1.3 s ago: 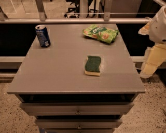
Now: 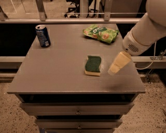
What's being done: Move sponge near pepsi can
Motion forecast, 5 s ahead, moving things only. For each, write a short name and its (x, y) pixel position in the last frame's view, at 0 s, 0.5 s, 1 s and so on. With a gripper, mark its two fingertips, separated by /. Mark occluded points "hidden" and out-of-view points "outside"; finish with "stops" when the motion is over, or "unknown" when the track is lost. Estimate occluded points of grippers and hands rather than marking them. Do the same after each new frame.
green and yellow sponge: (93, 66) (93, 66) (93, 66) (93, 66) (91, 65) (89, 60) (88, 55) (82, 52) (71, 47) (58, 45) (52, 47)
robot gripper: (111, 73)/(128, 47) (98, 71)/(119, 52) (88, 70)/(110, 55) (81, 71)/(103, 59) (79, 69)/(98, 60) (79, 63)/(95, 56) (79, 58)/(95, 51) (73, 55)/(89, 48) (62, 51)/(77, 44) (50, 50)/(64, 42) (45, 51)/(58, 43)

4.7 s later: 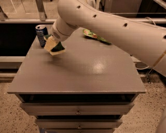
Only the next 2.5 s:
green and yellow sponge: (54, 45) (51, 48) (51, 49) (51, 50) (52, 51) (52, 51)
robot gripper: (47, 49)/(60, 41) (45, 52)/(57, 44) (44, 54)/(57, 45) (42, 55)/(57, 44) (40, 57)/(60, 43) (45, 52)/(65, 38)

